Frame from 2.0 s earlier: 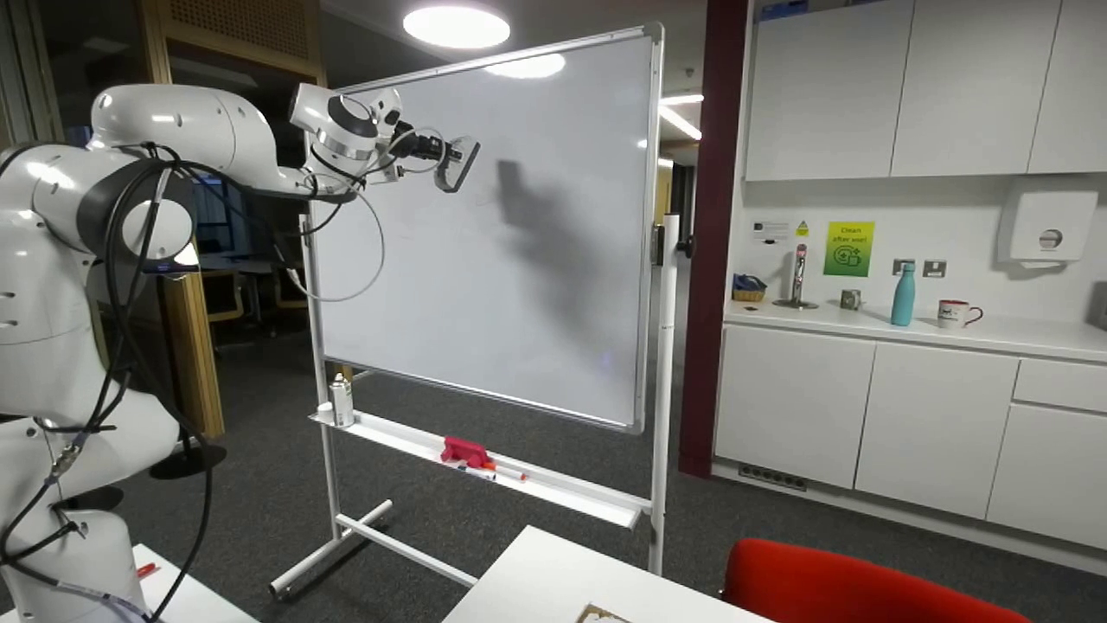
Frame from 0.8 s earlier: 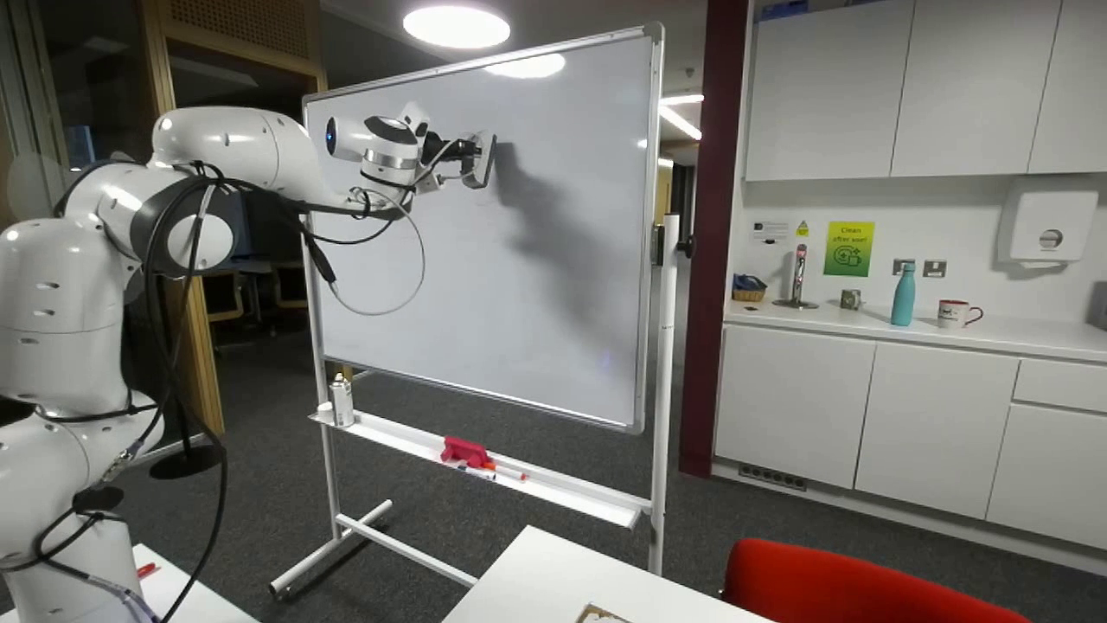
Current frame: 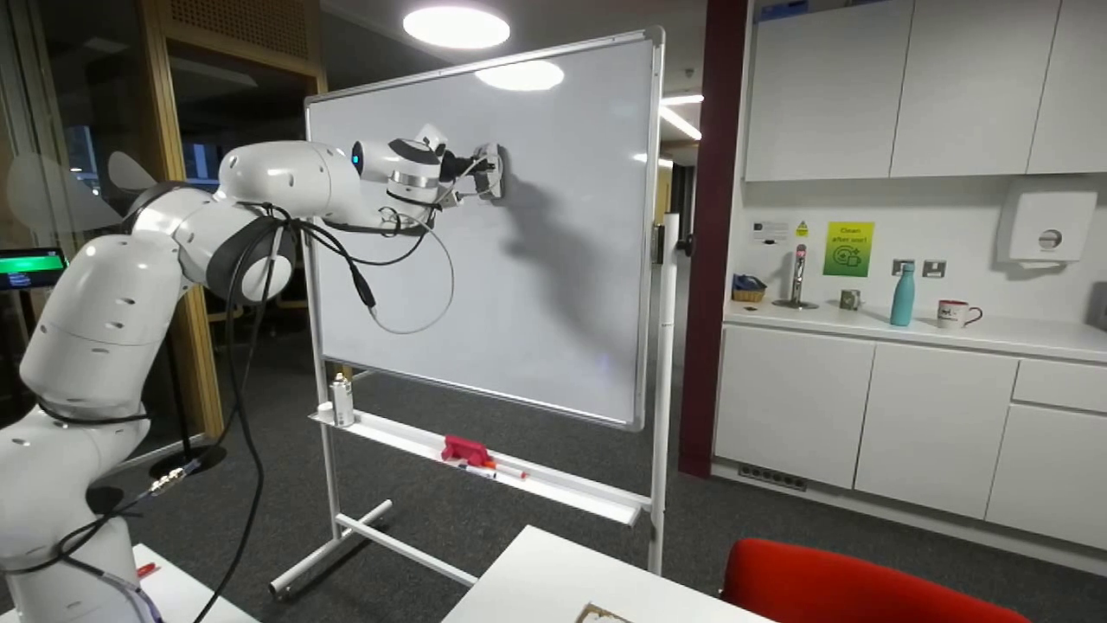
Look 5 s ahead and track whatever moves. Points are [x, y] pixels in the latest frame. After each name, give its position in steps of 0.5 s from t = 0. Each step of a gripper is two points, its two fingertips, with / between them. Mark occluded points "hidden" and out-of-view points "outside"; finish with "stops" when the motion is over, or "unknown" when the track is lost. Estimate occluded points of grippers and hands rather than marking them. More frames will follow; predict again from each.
grey whiteboard eraser: [490, 171] [485, 171] [485, 168] [485, 164] [486, 161] [507, 147] [494, 149] [458, 157] [431, 183] [427, 192] [439, 186]
gripper: [493, 168]/[479, 172] [485, 168]/[471, 173] [469, 171]/[455, 177] [471, 171]/[457, 177] [489, 157]/[473, 161] [517, 142]/[501, 145] [502, 145]/[486, 148] [463, 152]/[448, 159] [432, 178]/[417, 186] [424, 191]/[409, 201] [431, 185]/[416, 193]

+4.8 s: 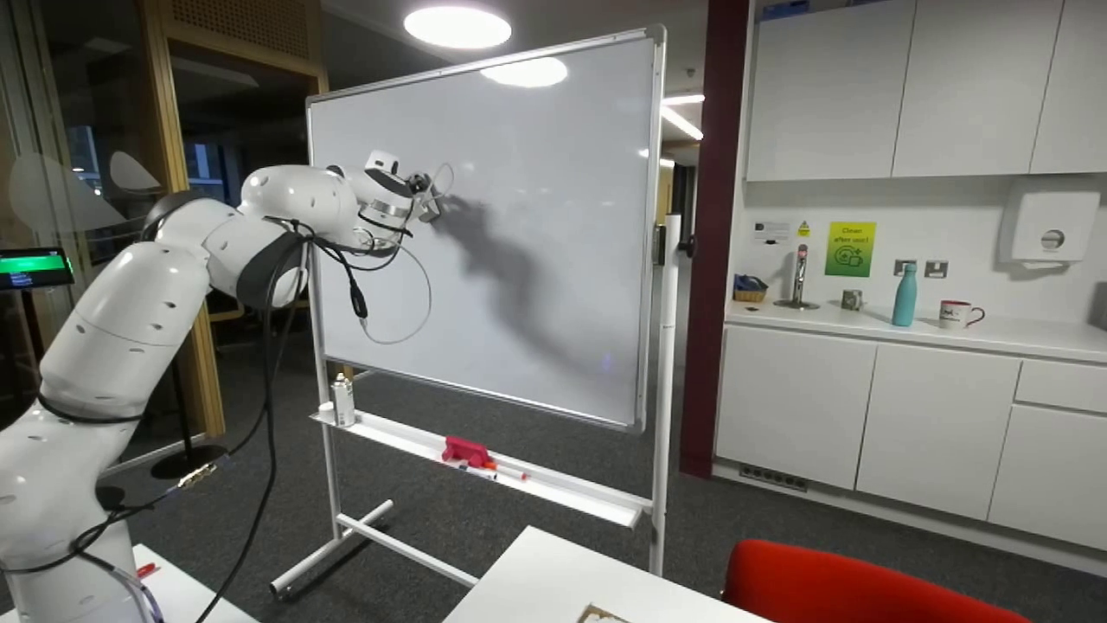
grey whiteboard eraser: [426, 197] [458, 169] [484, 144] [471, 145] [458, 147] [440, 167] [433, 166] [425, 164] [422, 163] stops
gripper: [426, 189]/[412, 199] [447, 168]/[431, 174] [500, 135]/[483, 136] [507, 131]/[491, 130] [464, 143]/[447, 146] [445, 172]/[429, 178] [443, 174]/[427, 181] [427, 159]/[411, 164] [415, 152]/[399, 158] [425, 160]/[412, 163] [421, 159]/[408, 159]

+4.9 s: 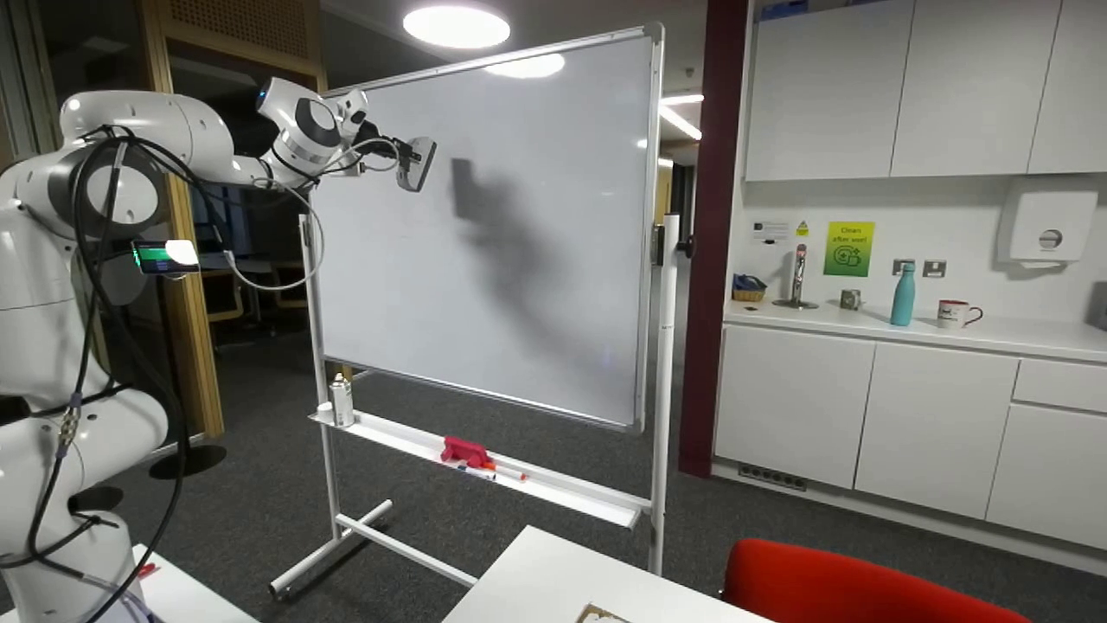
grey whiteboard eraser: [415, 164] [413, 168] [412, 189] [399, 218] [373, 232] [341, 219] [331, 217] [342, 224] [366, 238] [391, 252] [412, 290]
gripper: [421, 158]/[409, 159] [419, 162]/[407, 163] [418, 181]/[406, 181] [405, 214]/[393, 213] [378, 228]/[368, 228] [345, 215]/[334, 211] [331, 211]/[321, 204] [332, 216]/[324, 208] [348, 225]/[342, 215] [385, 249]/[385, 234] [422, 294]/[429, 275]

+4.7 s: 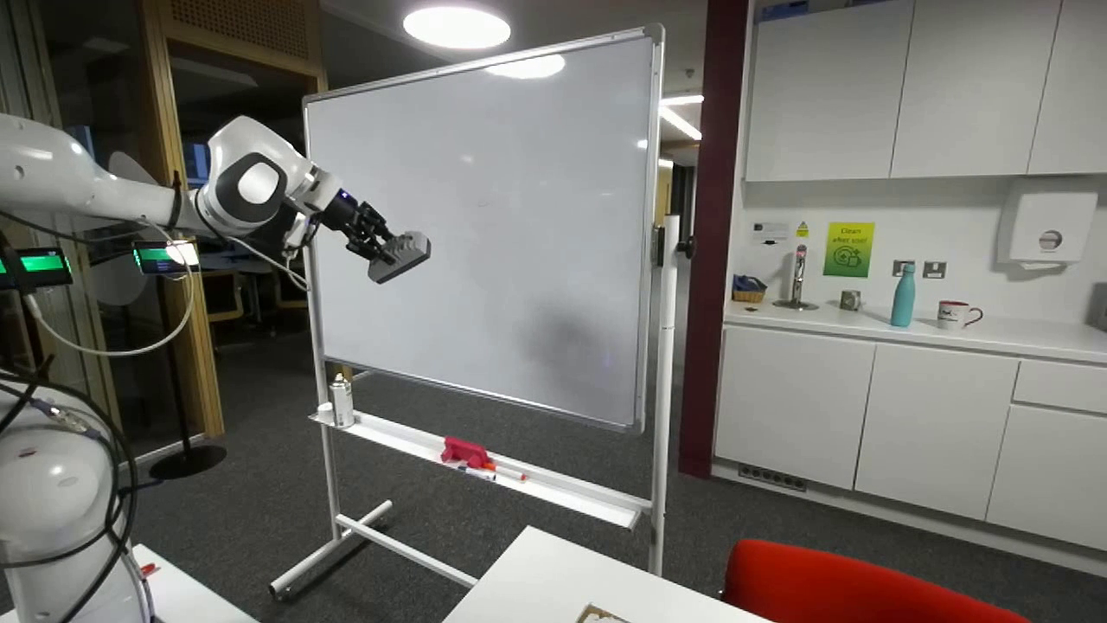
grey whiteboard eraser: [400, 256] [419, 307] [438, 357] [448, 377] [455, 381] [475, 402] [496, 425] [517, 447] [530, 472] [533, 500] [535, 529]
gripper: [398, 260]/[400, 244] [428, 313]/[438, 295] [436, 368]/[446, 351] [451, 378]/[458, 362] [451, 381]/[458, 365] [478, 410]/[488, 393] [521, 452]/[533, 434] [527, 460]/[539, 443] [524, 477]/[536, 459] [527, 513]/[540, 497] [531, 537]/[544, 521]

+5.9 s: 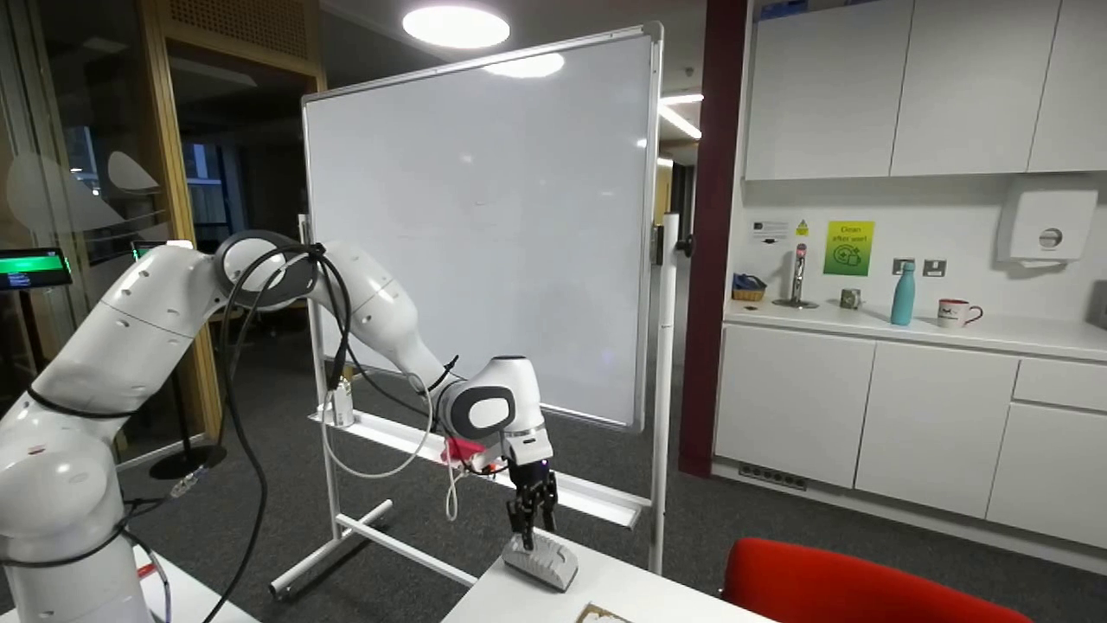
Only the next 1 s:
gripper: [534, 549]/[551, 531] [533, 545]/[555, 521] [532, 531]/[554, 506]

